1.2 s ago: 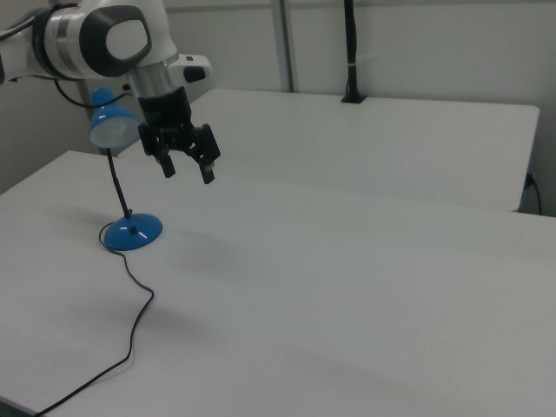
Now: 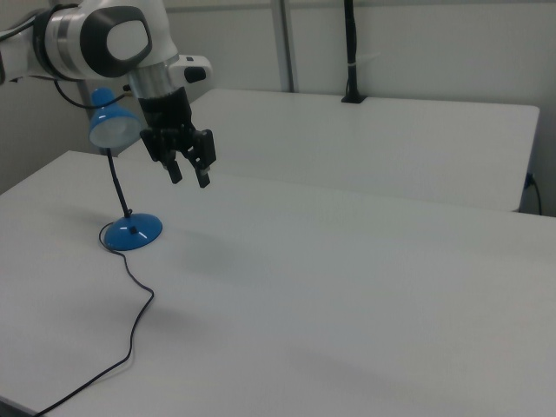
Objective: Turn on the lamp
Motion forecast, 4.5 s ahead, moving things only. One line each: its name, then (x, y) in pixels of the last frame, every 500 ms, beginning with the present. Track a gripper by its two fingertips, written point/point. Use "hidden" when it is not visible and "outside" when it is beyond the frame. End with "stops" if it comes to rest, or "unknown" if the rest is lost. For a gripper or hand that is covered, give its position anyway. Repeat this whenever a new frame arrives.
gripper: (206, 185)/(180, 181) (191, 190)/(191, 190) (167, 209)/(166, 209) (147, 226)/(147, 226) (132, 226)/(132, 226) (132, 225)/(132, 225) (137, 225)/(136, 225) (150, 221)/(149, 221) (174, 201)/(171, 201) (195, 185)/(168, 181)

